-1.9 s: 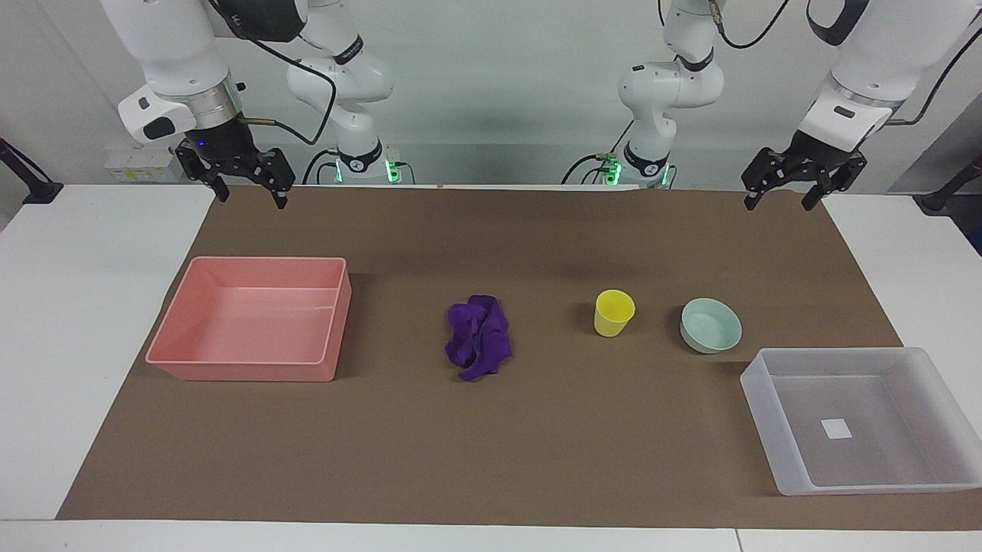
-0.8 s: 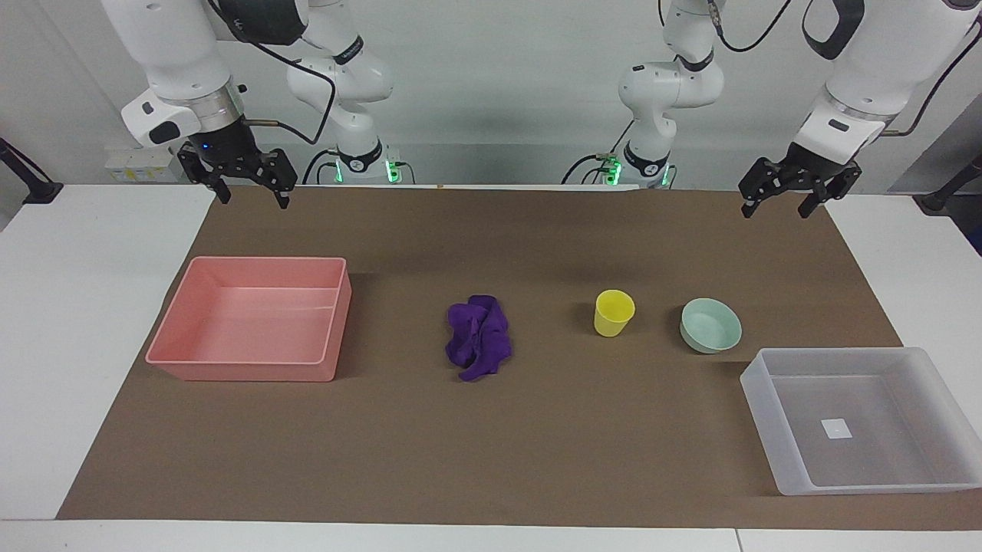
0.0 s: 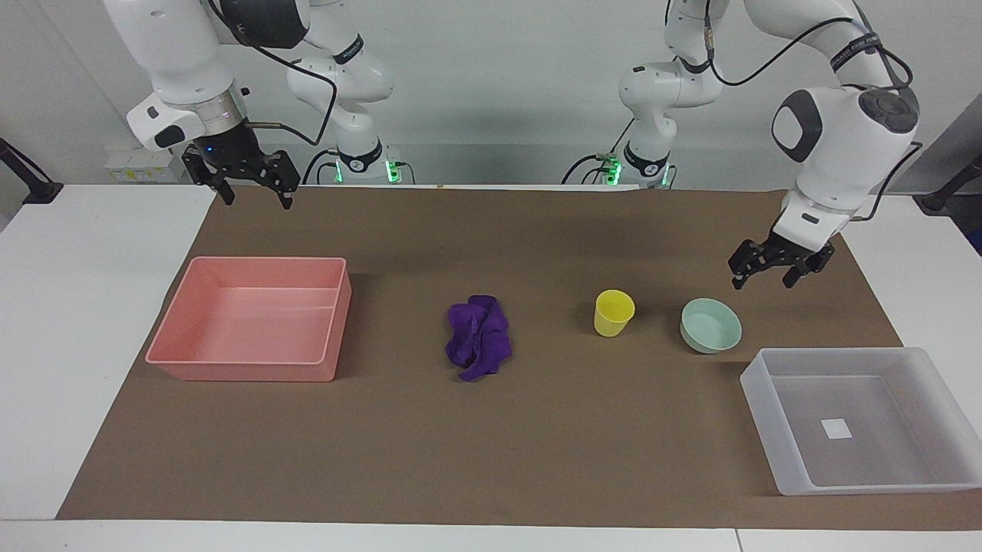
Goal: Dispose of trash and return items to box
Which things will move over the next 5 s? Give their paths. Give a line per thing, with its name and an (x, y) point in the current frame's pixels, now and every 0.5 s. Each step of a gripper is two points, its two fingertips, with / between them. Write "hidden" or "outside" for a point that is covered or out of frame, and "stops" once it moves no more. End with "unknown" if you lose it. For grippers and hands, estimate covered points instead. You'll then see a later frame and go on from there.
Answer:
purple cloth: (479, 336) (479, 336) (479, 336) (479, 336) (479, 336) (479, 336) (479, 338) (479, 341) (478, 334) (400, 308) (309, 298)
mint green bowl: (710, 325) (710, 325) (710, 325) (710, 325) (709, 319) (747, 321) (813, 357) (844, 386) (850, 409) (835, 420) (830, 422)
robot's left gripper: (739, 289)/(786, 287) (733, 326)/(776, 323) (713, 330)/(752, 328) (726, 332)/(732, 332) (743, 313)/(744, 313) (780, 316)/(782, 316) (847, 355)/(848, 355) (890, 401)/(892, 400) (864, 416)/(866, 416) (856, 416)/(875, 414) (804, 368)/(852, 367)
robot's right gripper: (233, 201)/(287, 205) (235, 212)/(289, 215) (269, 261)/(321, 262) (324, 311)/(373, 307) (395, 327)/(440, 321) (446, 330)/(490, 321) (460, 345)/(500, 337) (478, 343)/(486, 342) (473, 311)/(476, 311) (382, 279)/(386, 279) (277, 293)/(281, 293)

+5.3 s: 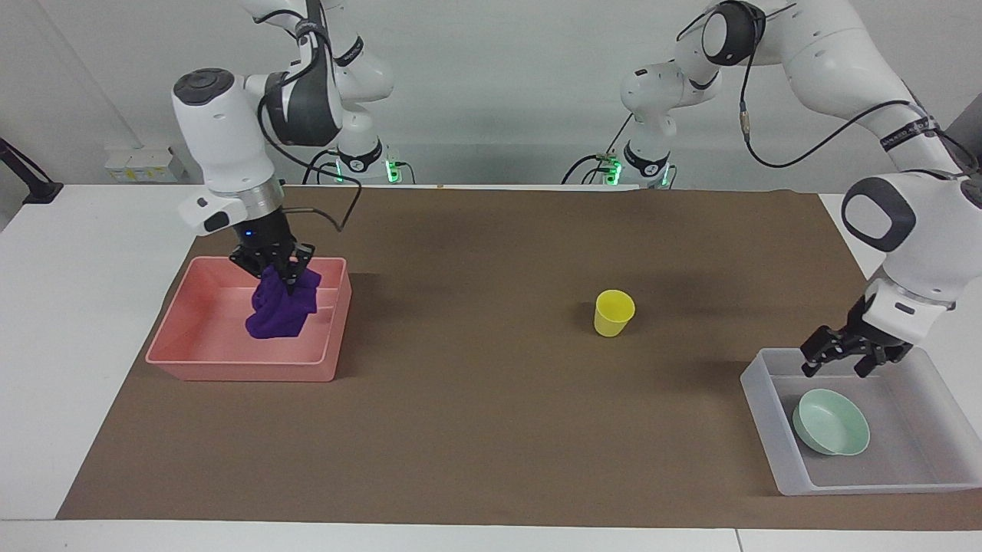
purple cloth: (282, 302) (251, 310) (268, 323) stops
yellow cup: (614, 313) (614, 313) (614, 313) (618, 314) (634, 314) (780, 344) (837, 378) (832, 399) stops
robot's left gripper: (738, 337)/(786, 338) (646, 326)/(690, 326) (614, 313)/(653, 316) (631, 317)/(635, 317) (708, 320)/(709, 320) (836, 338)/(837, 338) (865, 377)/(867, 376) (851, 392)/(854, 391) (827, 390)/(862, 387) (778, 320)/(831, 322) (771, 256)/(826, 260)
robot's right gripper: (250, 297)/(254, 297) (259, 310)/(265, 311) (243, 305)/(285, 307) (261, 276)/(308, 281) (231, 218)/(283, 224) (224, 199)/(278, 206) stops

